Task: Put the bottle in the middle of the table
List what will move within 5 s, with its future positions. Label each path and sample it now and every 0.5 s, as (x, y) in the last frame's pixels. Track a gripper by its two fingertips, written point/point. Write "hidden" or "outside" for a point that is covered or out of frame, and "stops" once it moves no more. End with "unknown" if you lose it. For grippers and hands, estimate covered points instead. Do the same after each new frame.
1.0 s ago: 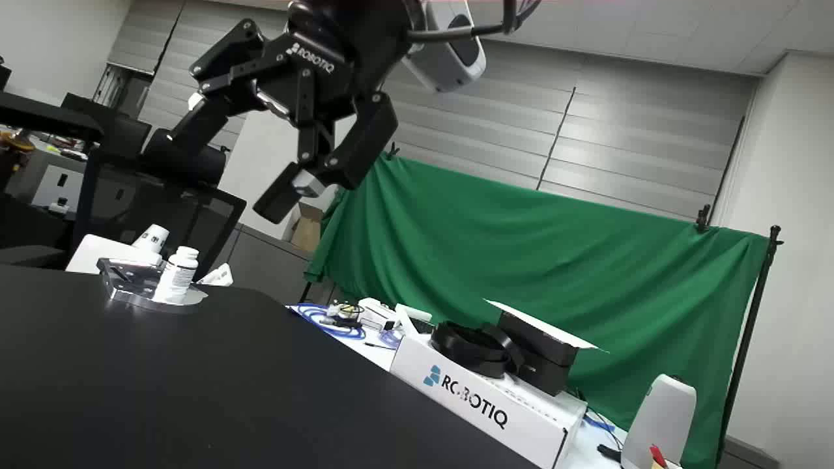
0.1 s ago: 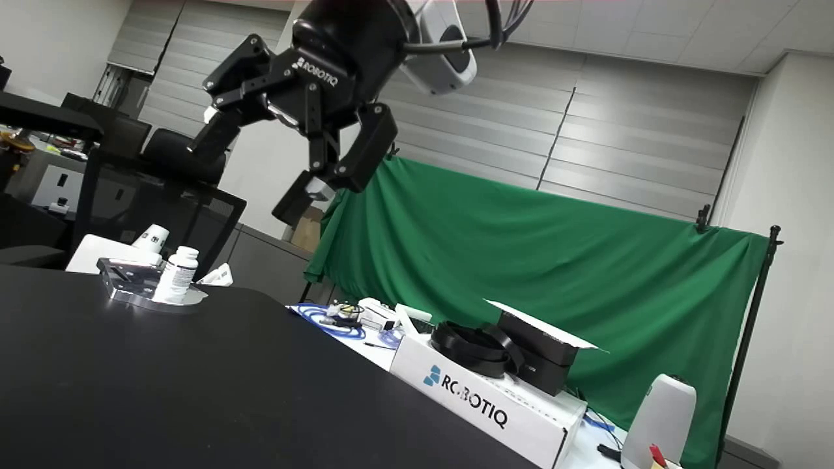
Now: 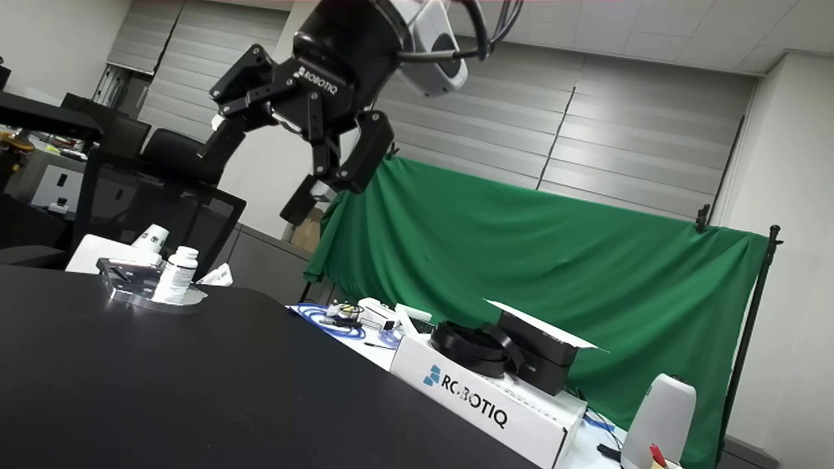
gripper: (288, 219)/(212, 166) (288, 210)/(228, 181) (275, 209)/(231, 190) (276, 214)/(234, 195) (276, 216)/(233, 197) (254, 240)/(215, 223) (229, 234)/(200, 218) (221, 242)/(198, 228) (209, 247)/(186, 234) (205, 253)/(183, 239) (206, 257)/(185, 243)

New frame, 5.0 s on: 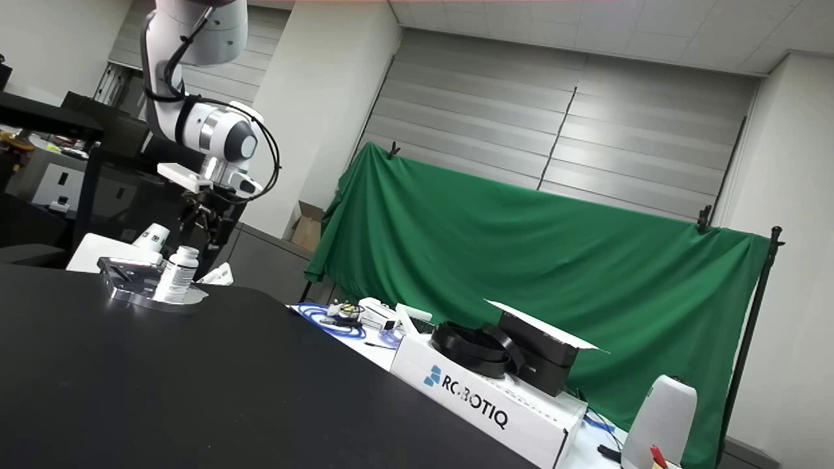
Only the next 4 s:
white pill bottle: (176, 276) (176, 276) (175, 276) (185, 276) (234, 282) (273, 290) (295, 313) (294, 342) (285, 357)
gripper: (206, 257)/(185, 243) (203, 261)/(182, 246) (196, 261)/(184, 252) (200, 262)/(189, 255) (248, 272)/(236, 266) (288, 274)/(274, 269) (313, 299)/(297, 293) (311, 329)/(293, 321) (303, 339)/(285, 331)

